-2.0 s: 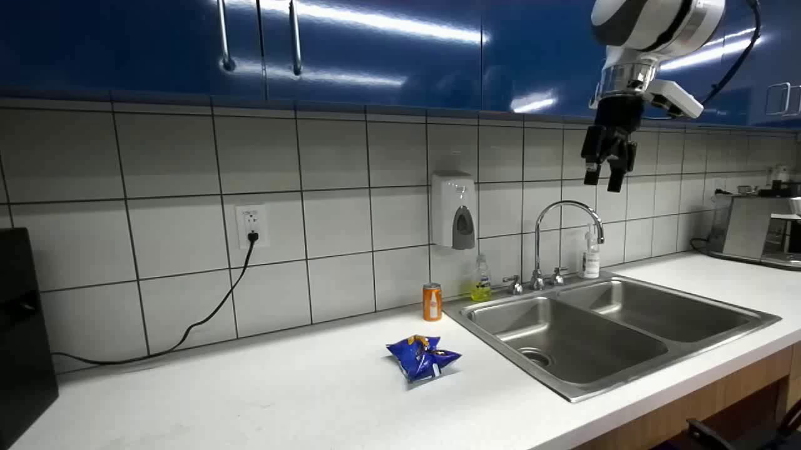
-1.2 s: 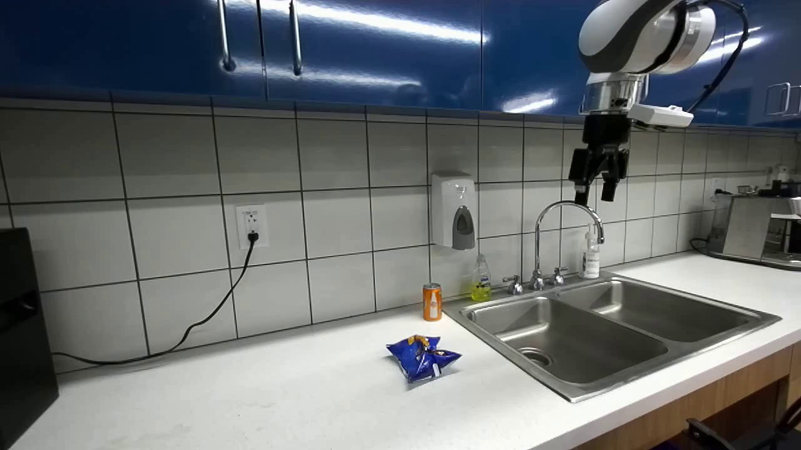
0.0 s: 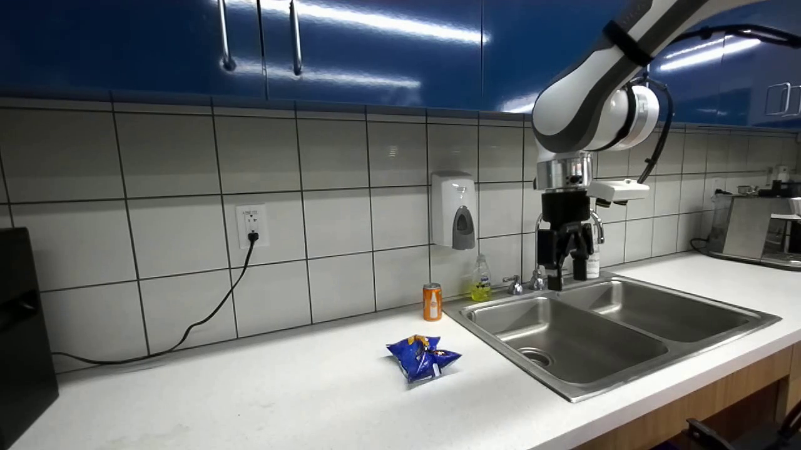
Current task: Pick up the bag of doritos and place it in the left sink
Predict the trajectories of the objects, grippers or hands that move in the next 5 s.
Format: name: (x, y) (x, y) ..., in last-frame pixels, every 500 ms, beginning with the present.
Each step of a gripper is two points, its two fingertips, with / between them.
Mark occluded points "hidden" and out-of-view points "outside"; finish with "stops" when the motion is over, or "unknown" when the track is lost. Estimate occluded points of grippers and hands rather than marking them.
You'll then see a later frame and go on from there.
gripper: (578, 279)/(557, 290) (557, 305)/(535, 319) (528, 318)/(502, 332) (499, 329)/(470, 344) (471, 338)/(440, 353) (447, 339)/(415, 353) (438, 333)/(408, 345) (444, 336)/(414, 349) (449, 336)/(419, 349) (453, 340)/(423, 354) (451, 341)/(421, 355)

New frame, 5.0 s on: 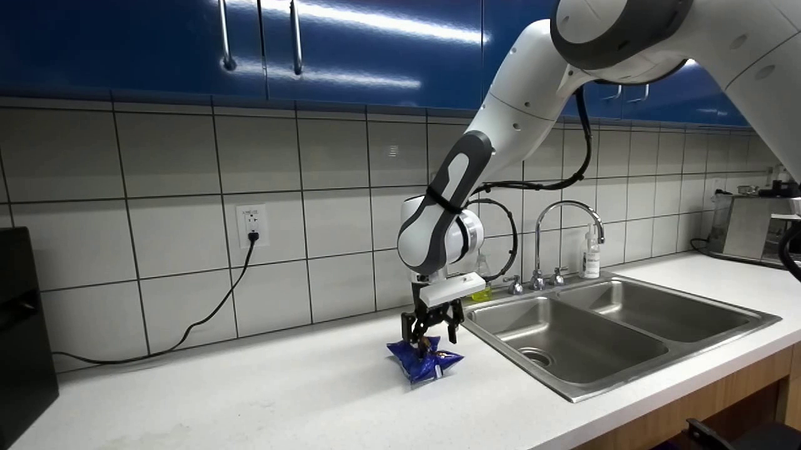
blue Doritos bag: (423, 359) (432, 358) (434, 356) (434, 351) (434, 336) (447, 317) (477, 309) (516, 301) (546, 306) (563, 323) (573, 341)
gripper: (451, 341)/(421, 355) (443, 350)/(430, 356) (438, 351)/(437, 351) (438, 350)/(438, 350) (436, 331)/(436, 331) (448, 313)/(447, 313) (478, 306)/(478, 306) (519, 297)/(518, 298) (550, 301)/(550, 301) (567, 322)/(567, 322) (577, 340)/(576, 340)

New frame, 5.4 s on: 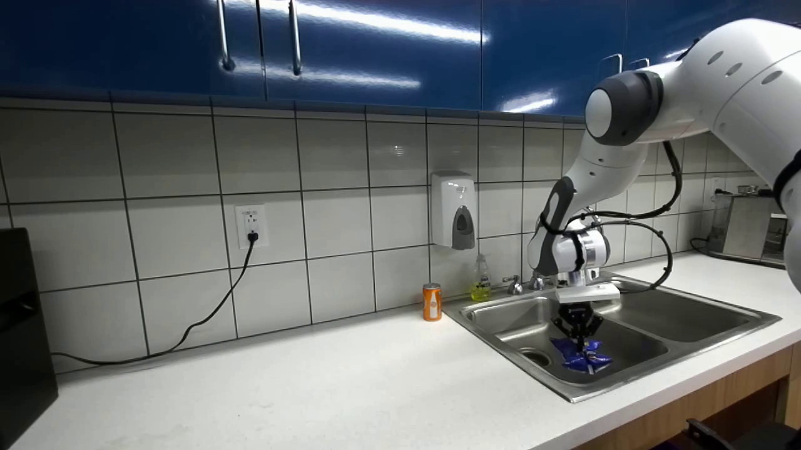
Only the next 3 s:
gripper: (583, 351)/(582, 351) (587, 360)/(586, 360) (593, 356)/(575, 358) (590, 333)/(559, 337) (588, 317)/(560, 320) (612, 322)/(585, 326) (631, 317)/(612, 323)

